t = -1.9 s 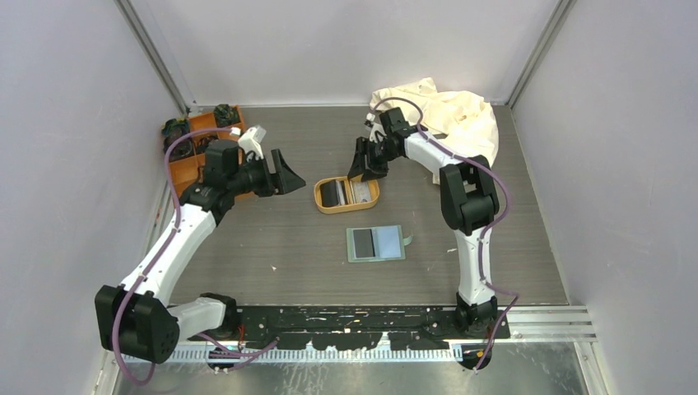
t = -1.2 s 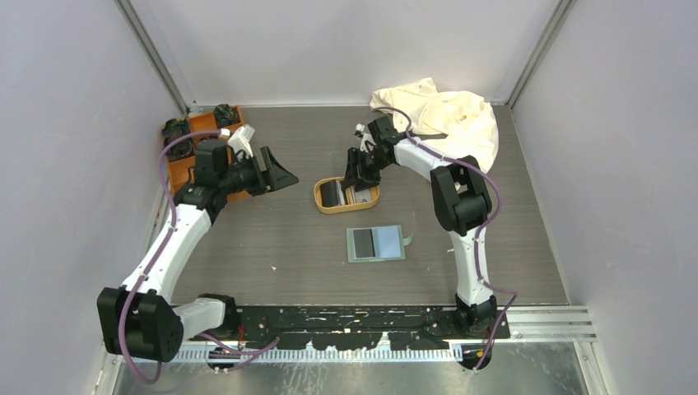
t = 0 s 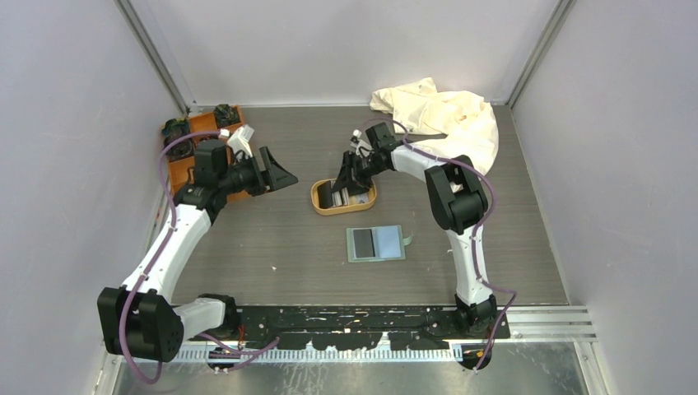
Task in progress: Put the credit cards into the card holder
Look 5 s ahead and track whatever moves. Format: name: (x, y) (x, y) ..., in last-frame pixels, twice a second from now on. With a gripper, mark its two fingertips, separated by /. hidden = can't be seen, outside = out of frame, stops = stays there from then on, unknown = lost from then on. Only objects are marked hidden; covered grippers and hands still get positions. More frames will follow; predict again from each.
silver-white credit card: (349, 194) (350, 194) (353, 193) (358, 191) (366, 180) (368, 189) (352, 213) (351, 227) (352, 233) (352, 239) (347, 254)
robot's left gripper: (281, 183)/(296, 179) (281, 183)/(296, 179) (281, 184)/(296, 179) (281, 184)/(296, 179) (285, 183)/(299, 179) (320, 213)/(330, 212) (348, 235)/(358, 240) (345, 232)/(352, 236) (344, 232)/(347, 233) (347, 233)/(347, 234) (340, 249)/(340, 249)
robot's right gripper: (332, 192)/(341, 196) (335, 192)/(344, 196) (345, 182)/(352, 186) (357, 189)/(357, 189) (369, 174)/(370, 174) (372, 183)/(373, 183) (356, 205)/(356, 205) (353, 220)/(353, 220) (353, 226)/(353, 226) (355, 233)/(355, 229) (394, 241)/(396, 226)

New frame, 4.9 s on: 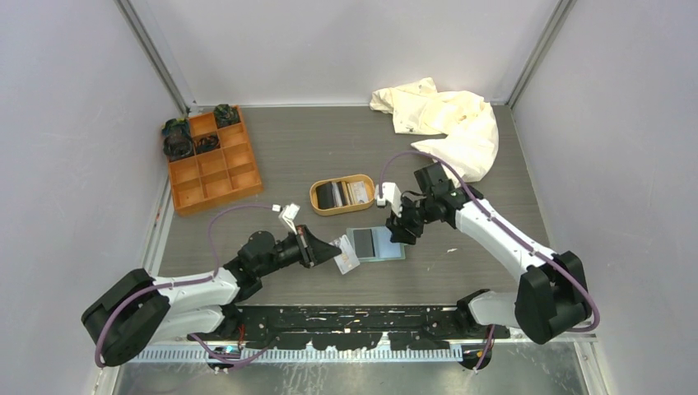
silver-white credit card: (346, 254) (353, 253) (359, 250) (361, 248) (361, 246) stops
robot's left gripper: (340, 249)/(340, 249) (345, 255)/(345, 255) (354, 242)/(355, 242) (356, 243)/(356, 243) (356, 238)/(357, 238) (354, 242)/(355, 242) (355, 238)/(355, 238) (358, 235)/(358, 234) (356, 238)/(357, 237) (358, 238)/(359, 238) (362, 240)/(363, 240)
robot's right gripper: (391, 240)/(393, 225) (408, 245)/(406, 228) (404, 248)/(400, 236) (398, 251)/(394, 241) stops

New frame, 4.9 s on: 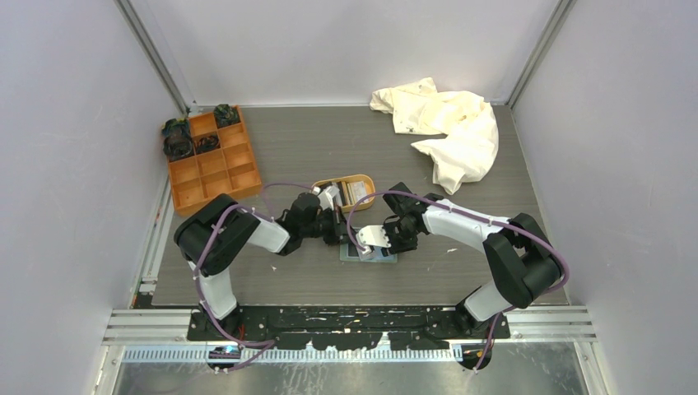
silver-white credit card: (364, 243) (365, 243) (367, 243) (368, 243) (369, 243) (371, 243) (371, 243) (372, 243) (376, 243) (379, 243) (382, 244)
robot's right gripper: (399, 250)/(395, 240) (399, 250)/(395, 240) (399, 250)/(395, 240) (398, 250)/(395, 240) (398, 250)/(395, 240) (398, 249)/(394, 237) (400, 242)/(395, 220) (380, 251)/(377, 239) (363, 250)/(362, 248) (358, 246)/(358, 245) (365, 243)/(365, 242)

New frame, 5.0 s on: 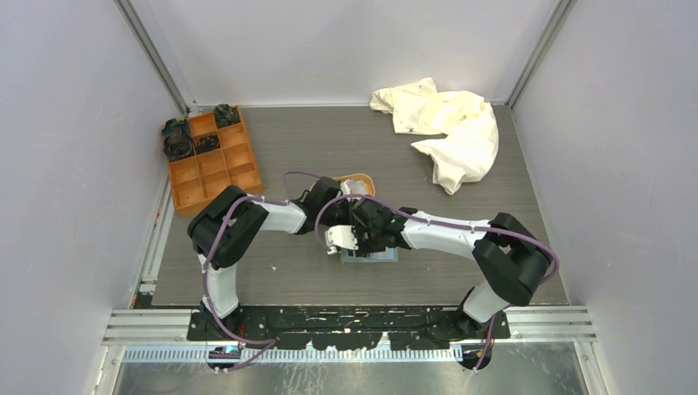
silver-white credit card: (382, 244) (382, 244) (382, 244) (382, 244) (382, 244) (382, 244) (379, 243) (378, 242) (377, 242) (366, 243) (361, 243)
robot's left gripper: (369, 238)/(373, 237) (365, 237)/(370, 235) (353, 235)/(358, 234) (332, 237)/(341, 236) (330, 250)/(339, 248) (334, 249)/(343, 247) (341, 250)/(349, 249) (343, 252)/(351, 250) (337, 251)/(345, 250) stops
robot's right gripper: (366, 243)/(366, 242) (377, 237)/(377, 234) (381, 234)/(382, 226) (379, 233)/(383, 230) (384, 233)/(390, 234) (385, 236)/(392, 237) (382, 235)/(388, 237) (378, 233)/(381, 235) (378, 232)/(381, 234) (366, 232)/(370, 235) (366, 234)/(370, 236)

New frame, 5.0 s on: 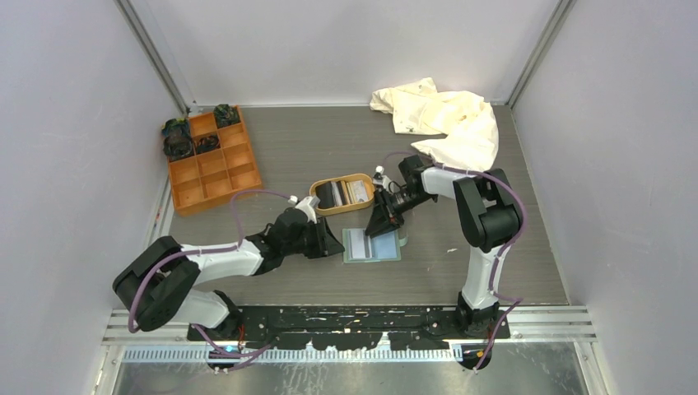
oval orange tray of cards: (342, 193) (342, 194) (342, 194) (342, 194) (337, 197) (333, 199) (329, 203) (322, 207) (317, 210) (313, 212) (309, 214)
robot's left gripper: (336, 248)/(344, 247) (309, 217)/(327, 217) (285, 171)/(304, 171) (273, 190)/(293, 193) stops
robot's right gripper: (366, 233)/(370, 235) (369, 195)/(380, 186) (347, 186)/(358, 183) (340, 191)/(350, 190) (333, 190)/(340, 191) (329, 191)/(334, 193) (324, 196)/(331, 198) (317, 203)/(326, 204) (312, 208)/(323, 208) (309, 207)/(317, 208) (304, 207)/(311, 210)

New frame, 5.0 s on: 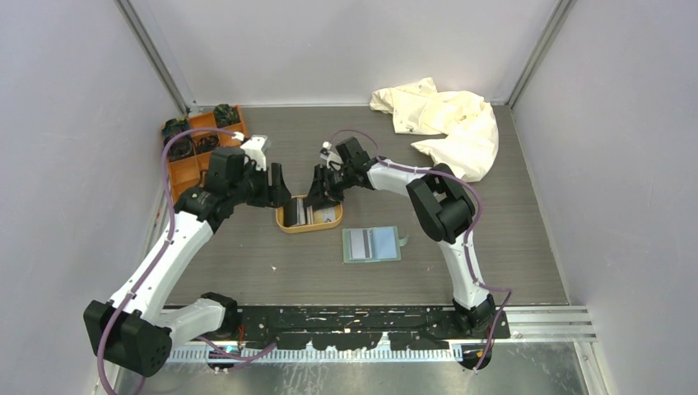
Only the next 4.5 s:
black credit card: hidden hidden hidden hidden (309, 214) (313, 214) (316, 214) (322, 214) (327, 213) (334, 210)
robot's left gripper: (270, 192)/(290, 195) (278, 207)/(283, 208) (273, 214)/(281, 215) (277, 218)/(281, 218) (282, 220)/(283, 220) (286, 221)/(287, 220) stops
robot's right gripper: (304, 207)/(311, 210) (306, 208)/(314, 210) (307, 209)/(315, 211) (307, 209)/(315, 211) (304, 210)/(313, 213) (303, 213)/(313, 215) (306, 211)/(314, 213) (314, 207)/(321, 209) (325, 205)/(328, 205) (335, 204)/(335, 204)

